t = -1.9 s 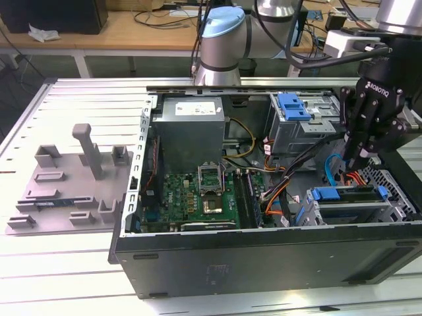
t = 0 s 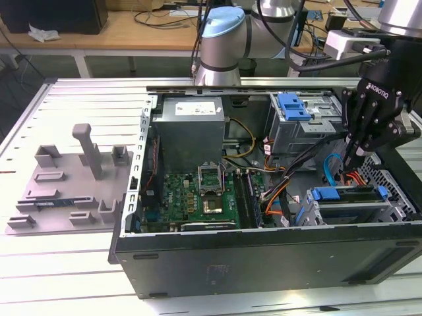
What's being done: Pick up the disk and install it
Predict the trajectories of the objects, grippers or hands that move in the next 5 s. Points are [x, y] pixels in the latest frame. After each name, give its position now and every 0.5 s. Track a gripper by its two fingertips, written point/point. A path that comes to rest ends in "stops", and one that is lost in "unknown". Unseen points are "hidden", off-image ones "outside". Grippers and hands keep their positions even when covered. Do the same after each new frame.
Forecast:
gripper: [351, 161]/[353, 163] [351, 161]/[353, 163] [351, 161]/[353, 163] [351, 162]/[353, 165] [352, 164]/[354, 167] [355, 167]/[357, 169] [357, 168]/[359, 172] [359, 172]/[361, 175] stops

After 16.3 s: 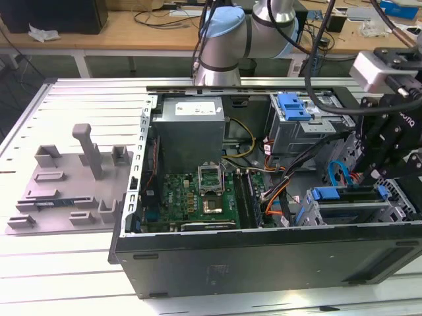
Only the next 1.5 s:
gripper: [359, 170]/[366, 181] [361, 167]/[368, 177] [351, 166]/[355, 173] [347, 162]/[347, 162]

